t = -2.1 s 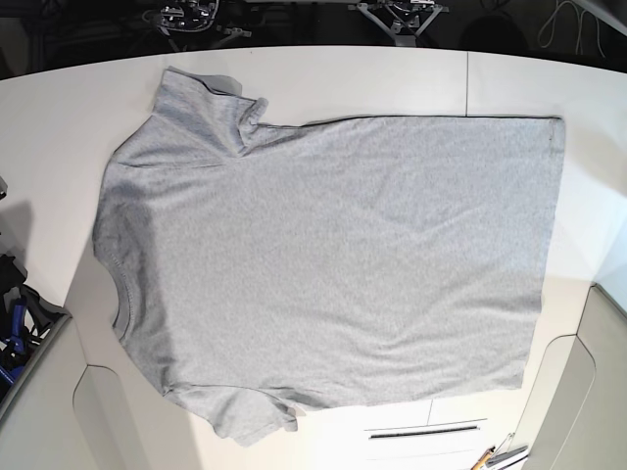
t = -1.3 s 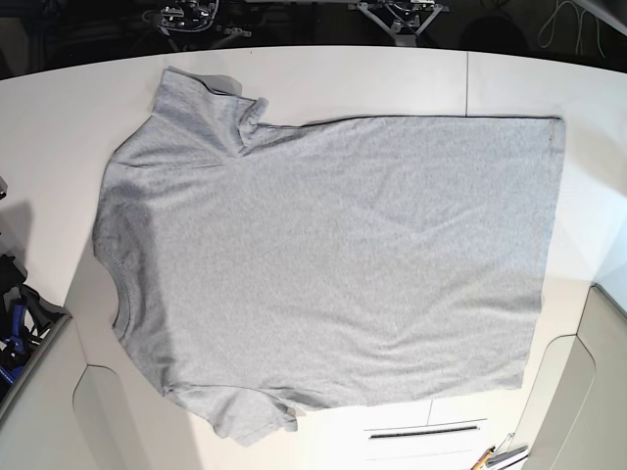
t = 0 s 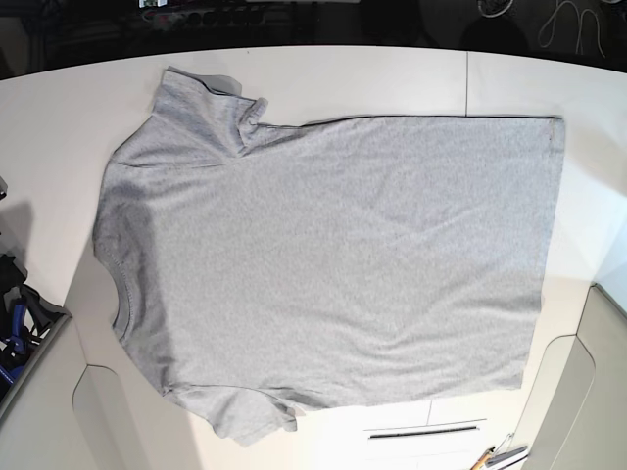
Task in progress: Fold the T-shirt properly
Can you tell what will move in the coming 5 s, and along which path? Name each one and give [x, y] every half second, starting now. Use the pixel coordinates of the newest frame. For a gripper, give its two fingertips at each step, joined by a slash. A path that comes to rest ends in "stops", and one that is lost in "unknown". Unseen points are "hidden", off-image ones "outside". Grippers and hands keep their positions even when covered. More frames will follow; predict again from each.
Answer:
grey T-shirt: [317, 257] [317, 257] [317, 257] [317, 257] [317, 257] [317, 257] [317, 257] [317, 257] [317, 257] [317, 257] [320, 241]
robot's left gripper: outside [451, 16]/[449, 15] [363, 14]/[362, 12] [382, 56]/[381, 55] [408, 97]/[390, 79] [410, 98]/[392, 79] [514, 138]/[489, 125] [566, 134]/[548, 140] [563, 133]/[546, 140] [561, 137]/[551, 143] [550, 133]/[549, 133]
robot's right gripper: outside [152, 31]/[152, 31] [74, 109]/[74, 109] [56, 137]/[51, 133] [80, 168]/[67, 157] [122, 172]/[113, 161] [127, 169]/[126, 168] [127, 169]/[126, 168] [127, 169]/[126, 168] [127, 169]/[126, 168] [125, 160]/[124, 159]

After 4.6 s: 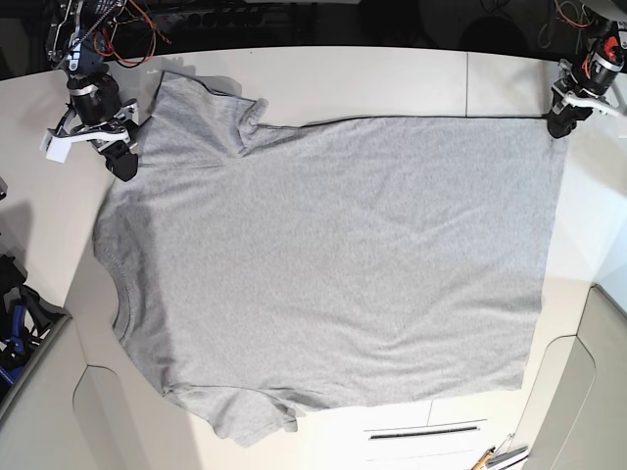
grey T-shirt: [317, 257] [321, 237] [324, 204] [316, 204] [312, 220] [312, 228] stops
robot's left gripper: [557, 138]/[553, 139] [555, 129]/[553, 130] [594, 92]/[593, 92] [577, 132]/[576, 132] [564, 160]/[562, 160] [578, 165]/[576, 165] [581, 165]/[570, 166] [582, 162]/[565, 164] stops
robot's right gripper: [127, 169]/[126, 168] [120, 151]/[118, 150] [101, 89]/[99, 89] [96, 127]/[94, 127] [114, 185]/[112, 185] [113, 204]/[112, 203] [120, 207]/[100, 200] [104, 160]/[85, 154] [188, 106]/[168, 103] [176, 113]/[155, 109] [164, 118]/[144, 111]

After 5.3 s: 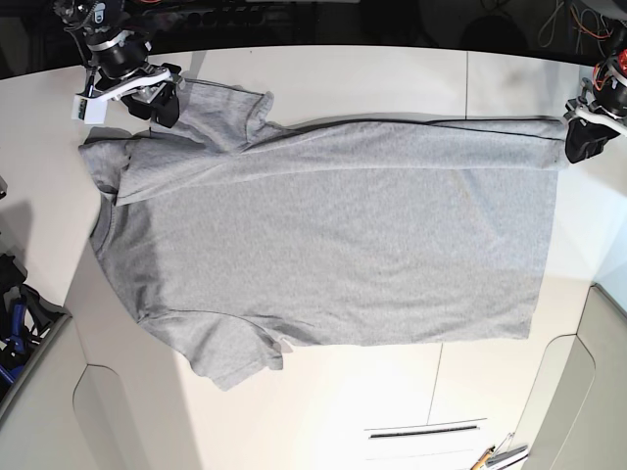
grey T-shirt: [312, 231] [312, 231] [312, 231] [312, 231] [316, 238] [316, 238] [316, 238] [316, 238] [319, 224] [307, 192] [303, 181]
robot's left gripper: [581, 161]/[565, 164] [581, 161]/[565, 163] [581, 162]/[564, 164] [581, 162]/[564, 164] [580, 161]/[564, 164] [574, 164]/[557, 164] [507, 171]/[505, 171] [516, 150]/[514, 150] [514, 117]/[512, 117] [510, 90]/[509, 90] [504, 81]/[503, 81]
robot's right gripper: [165, 122]/[144, 115] [160, 131]/[137, 126] [162, 123]/[141, 115] [179, 132]/[179, 132] [212, 250]/[211, 250] [201, 287]/[175, 284] [144, 242]/[144, 242] [115, 164]/[115, 164] [115, 139]/[115, 139] [90, 90]/[90, 90] [77, 93]/[76, 93]

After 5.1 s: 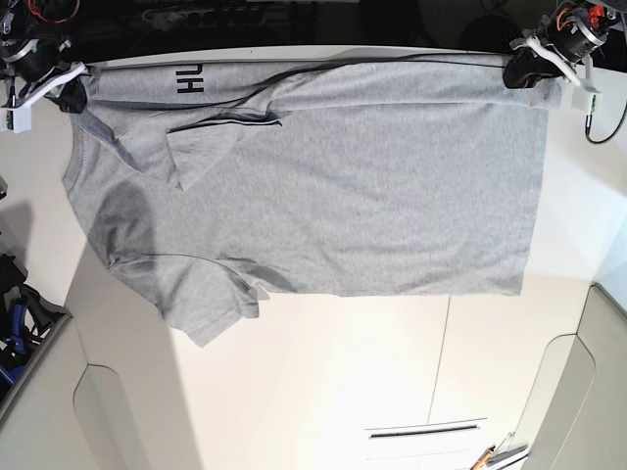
grey T-shirt: [303, 180] [303, 180] [303, 180] [303, 180] [303, 180] [303, 180] [303, 180] [306, 179] [310, 177] [307, 152] [305, 125]
robot's left gripper: [510, 84]/[500, 82] [534, 132]/[517, 129] [536, 143]/[519, 140] [536, 143]/[520, 140] [559, 202]/[542, 198] [539, 281]/[518, 281] [533, 292]/[510, 300] [514, 292]/[494, 299] [525, 294]/[523, 295] [556, 237]/[554, 237] [554, 179]/[552, 179]
robot's right gripper: [72, 109]/[72, 109] [44, 237]/[24, 234] [94, 265]/[73, 261] [130, 269]/[112, 268] [128, 268]/[126, 267] [128, 269]/[126, 269] [128, 268]/[126, 268] [129, 270]/[127, 269] [130, 273]/[128, 273] [107, 200]/[105, 201] [90, 161]/[88, 161]

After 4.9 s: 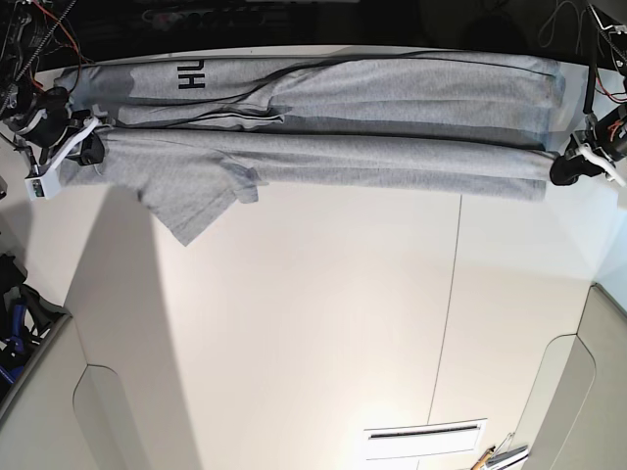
robot's left gripper: [557, 184]/[555, 184] [558, 191]/[544, 190] [552, 195]/[537, 193] [550, 194]/[535, 192] [550, 192]/[535, 190] [551, 194]/[536, 192] [551, 194]/[536, 192] [551, 193]/[536, 191] [551, 193]/[536, 191] [557, 199]/[542, 198] [580, 142]/[566, 143]
robot's right gripper: [91, 160]/[89, 160] [86, 222]/[63, 226] [162, 236]/[138, 241] [173, 227]/[173, 227] [225, 151]/[225, 151] [199, 224]/[168, 239] [198, 241]/[173, 247] [192, 228]/[191, 228] [205, 140]/[204, 141] [232, 112]/[204, 128] [196, 171]/[165, 185]

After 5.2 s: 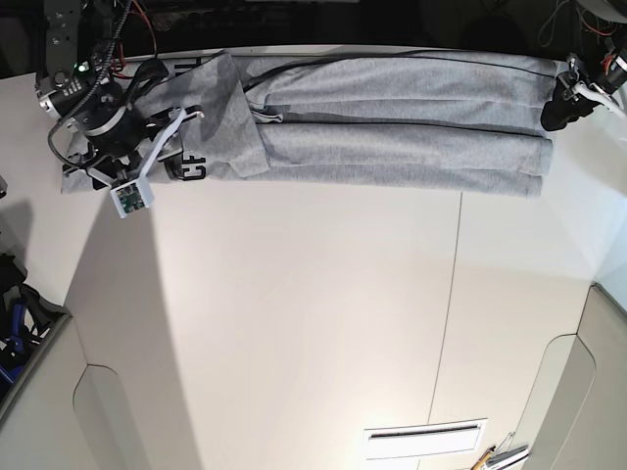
grey T-shirt: [308, 119] [306, 119] [305, 119] [294, 120] [269, 120] [244, 120] [228, 120] [224, 119] stops
robot's left gripper: [561, 127]/[546, 130] [543, 141]/[527, 144] [514, 144]/[501, 147] [493, 153]/[492, 153] [398, 143]/[397, 142] [294, 140]/[293, 139] [283, 153]/[271, 141] [346, 153]/[331, 140] [322, 90]/[322, 89] [256, 74]/[255, 73] [295, 114]/[294, 113]
robot's right gripper: [169, 181]/[139, 191] [154, 182]/[126, 189] [154, 182]/[126, 189] [147, 182]/[119, 189] [87, 180]/[60, 183] [80, 177]/[53, 180] [83, 178]/[56, 180] [82, 178]/[56, 180] [83, 178]/[56, 180] [79, 180]/[52, 182] [39, 167]/[14, 160]

